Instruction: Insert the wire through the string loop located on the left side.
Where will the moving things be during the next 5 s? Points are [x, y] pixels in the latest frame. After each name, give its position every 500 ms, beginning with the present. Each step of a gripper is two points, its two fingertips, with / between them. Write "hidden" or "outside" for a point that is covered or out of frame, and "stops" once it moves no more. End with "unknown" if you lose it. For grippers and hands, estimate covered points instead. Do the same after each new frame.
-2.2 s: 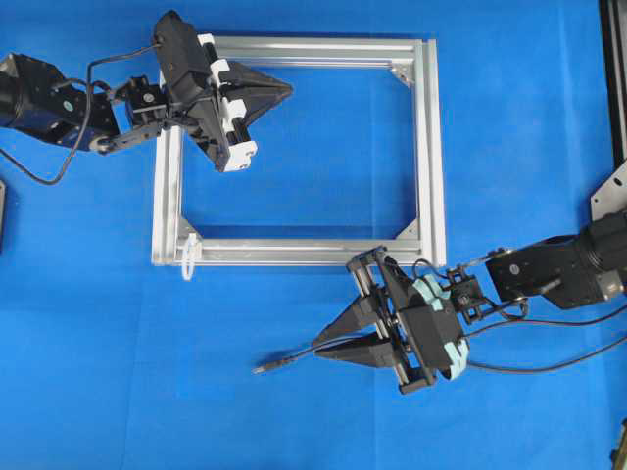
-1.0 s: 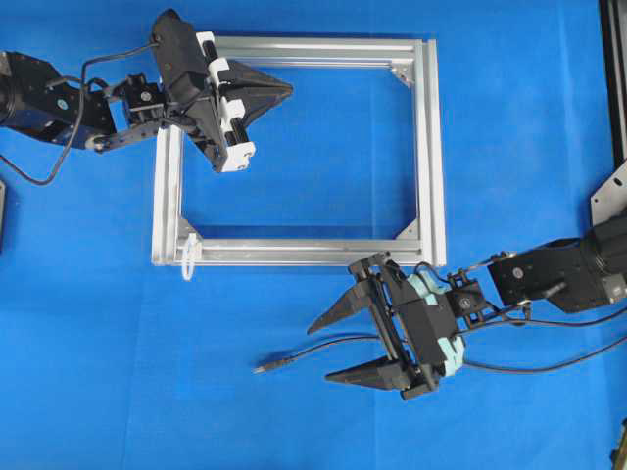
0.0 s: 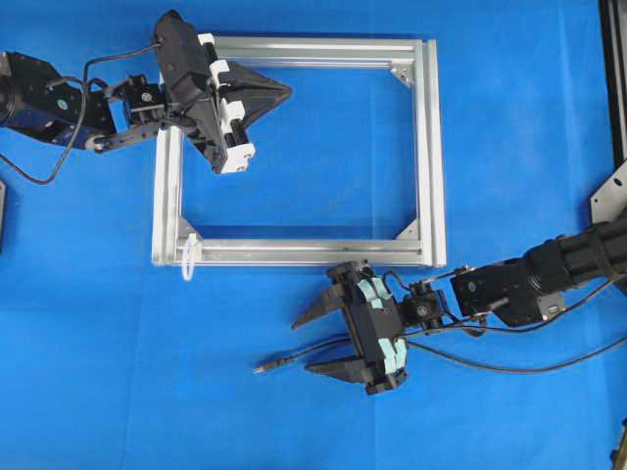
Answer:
black wire with plug: [443, 355] [442, 354] [441, 352] [441, 347] [441, 347] [439, 342] [437, 336] [432, 301] [430, 294] [423, 298] [416, 303]
robot's right gripper: [310, 376]/[296, 322] [302, 354]/[301, 353] [304, 353]/[303, 353] [305, 351]/[305, 350] [306, 350]/[306, 350] [306, 351]/[306, 350] [304, 344]/[304, 344] [289, 263]/[289, 263] [289, 253]/[289, 253] [250, 257]/[250, 256] [240, 257]/[240, 256]

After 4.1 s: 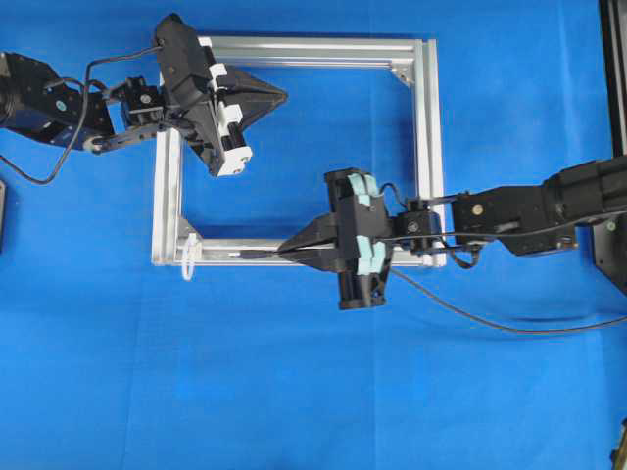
black wire with plug: [429, 294] [422, 299] [414, 304] [407, 308] [407, 308] [407, 308] [402, 308] [390, 309] [380, 310] stops
robot's left gripper: [287, 94]/[289, 98] [287, 94]/[289, 98] [285, 96]/[287, 100] [285, 96]/[287, 100] [285, 95]/[286, 99] [285, 95]/[287, 99] [285, 96]/[287, 100] [284, 96]/[285, 100] [284, 96]/[285, 100] [275, 99]/[276, 103] [203, 115]/[204, 119]
robot's right gripper: [285, 253]/[285, 253] [243, 257]/[243, 256] [240, 257]/[240, 256] [240, 257]/[240, 256] [240, 257]/[240, 256] [240, 257]/[240, 256] [239, 257]/[239, 257] [205, 258]/[205, 258] [191, 256]/[191, 255] stops

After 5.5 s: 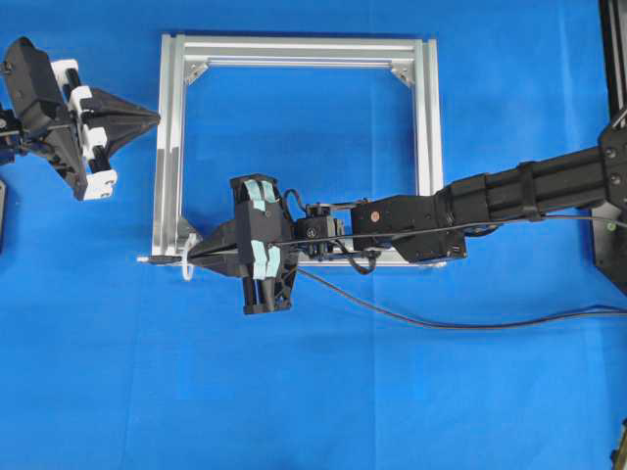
robot's left gripper: [156, 116]/[158, 120] [156, 179]/[157, 184] [139, 235]/[138, 240] [137, 238]/[136, 243] [144, 198]/[135, 261] [156, 211]/[146, 274] [172, 228]/[163, 287] [174, 229]/[164, 287] [172, 235]/[164, 279] [167, 252]/[165, 261] [165, 252]/[163, 260]

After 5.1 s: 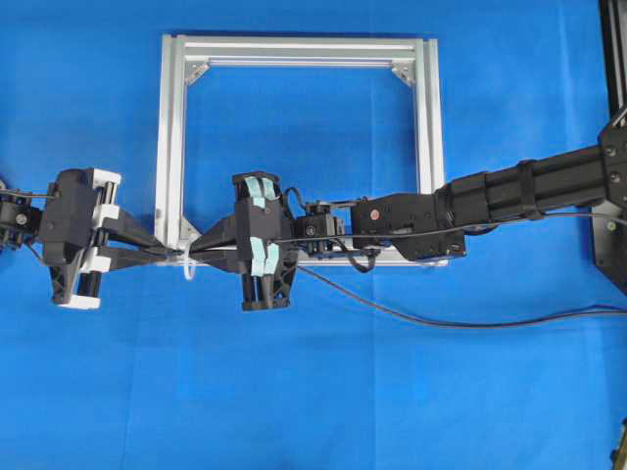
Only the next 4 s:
black wire with plug: [379, 307] [374, 311] [359, 314] [344, 326] [344, 328] [351, 331] stops
robot's left gripper: [164, 252]/[163, 260] [159, 252]/[157, 260] [113, 248]/[111, 256] [86, 242]/[84, 251] [88, 237]/[83, 257] [92, 221]/[78, 275] [89, 214]/[73, 271] [87, 210]/[70, 268] unknown
robot's right gripper: [194, 257]/[194, 249] [201, 298]/[201, 230] [203, 299]/[203, 232] [204, 300]/[204, 233] [204, 303]/[204, 235] [203, 304]/[202, 236] [192, 293]/[192, 217] [192, 286]/[192, 208] unknown

